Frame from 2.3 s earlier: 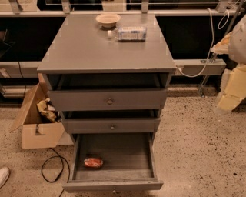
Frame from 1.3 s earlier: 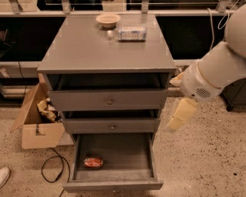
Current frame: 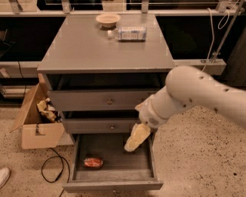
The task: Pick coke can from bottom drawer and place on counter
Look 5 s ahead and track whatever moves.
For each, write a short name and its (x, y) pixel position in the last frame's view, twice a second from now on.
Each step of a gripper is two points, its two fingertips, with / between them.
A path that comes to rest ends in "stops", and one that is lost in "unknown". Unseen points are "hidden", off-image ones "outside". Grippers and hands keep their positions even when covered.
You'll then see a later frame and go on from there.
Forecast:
robot gripper: (126, 150)/(135, 109) (116, 154)/(128, 115) (106, 157)/(120, 122) (117, 156)/(127, 121) (122, 158)/(130, 124) (122, 162)/(127, 130) (119, 164)/(125, 133) (116, 168)/(121, 139) (112, 172)/(116, 144) (106, 173)/(111, 148) (100, 173)/(106, 148)

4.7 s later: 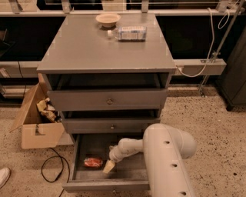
red coke can: (93, 162) (93, 162) (93, 162) (92, 162) (94, 162) (104, 158) (109, 155) (114, 152) (119, 151) (123, 143) (126, 138)
robot gripper: (103, 173)/(109, 148) (99, 173)/(105, 149) (94, 172)/(99, 154) (94, 169)/(97, 157) (96, 169)/(98, 157) (107, 165)/(108, 151) (112, 162)/(112, 148) (118, 159)/(117, 143) (124, 160)/(122, 141) (128, 153)/(127, 132) (131, 149)/(130, 127)

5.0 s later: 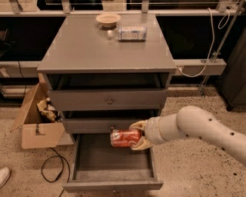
red coke can: (126, 138) (137, 110) (148, 79) (150, 65) (142, 58) (131, 47) (120, 37) (107, 39) (101, 40) (97, 41) (101, 44)
robot gripper: (131, 149)/(130, 127) (141, 122)/(141, 99) (150, 91)/(153, 68) (152, 78)/(156, 54) (144, 70)/(150, 47) (133, 60)/(138, 38) (123, 49)/(127, 30) (109, 50)/(116, 32) (104, 51)/(110, 33) (100, 50)/(107, 33) (102, 52)/(110, 32)

